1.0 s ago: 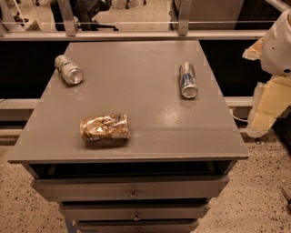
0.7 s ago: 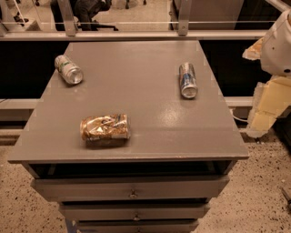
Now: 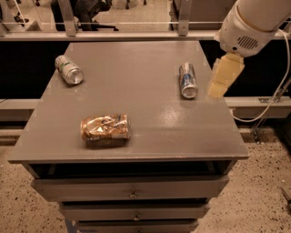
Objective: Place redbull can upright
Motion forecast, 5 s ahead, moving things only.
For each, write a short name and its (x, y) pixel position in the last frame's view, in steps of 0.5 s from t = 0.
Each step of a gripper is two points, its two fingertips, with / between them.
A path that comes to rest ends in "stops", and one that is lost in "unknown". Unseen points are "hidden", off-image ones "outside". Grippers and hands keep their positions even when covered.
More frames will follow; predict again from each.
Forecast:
blue and silver Red Bull can: (188, 81) (188, 81) (188, 81) (188, 81) (188, 81) (188, 81) (188, 81) (188, 80) (187, 79) (177, 64) (171, 53)
robot gripper with yellow fingers: (211, 98)/(216, 38) (188, 85)/(208, 41) (172, 76)/(206, 47) (165, 75)/(210, 54) (159, 75)/(209, 60) (161, 78)/(209, 63) (165, 81)/(208, 66) (169, 76)/(198, 66) (173, 71)/(188, 66) (163, 55)/(175, 50) (158, 43)/(167, 35)

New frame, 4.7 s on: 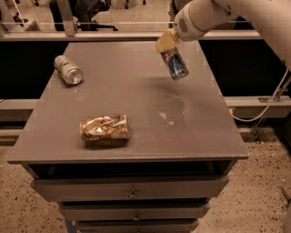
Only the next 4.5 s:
blue and silver Red Bull can: (172, 59) (171, 50) (168, 51) (166, 56) (165, 63) (163, 70) (165, 73) (167, 74) stops
robot gripper with yellow fingers: (158, 50)/(169, 44) (158, 39)/(166, 31) (158, 39)/(166, 29) (158, 46)/(166, 33) (157, 57)/(164, 41) (156, 68)/(162, 48) (158, 77)/(163, 51) (163, 88)/(171, 48) (175, 93)/(185, 44) (181, 92)/(192, 44)

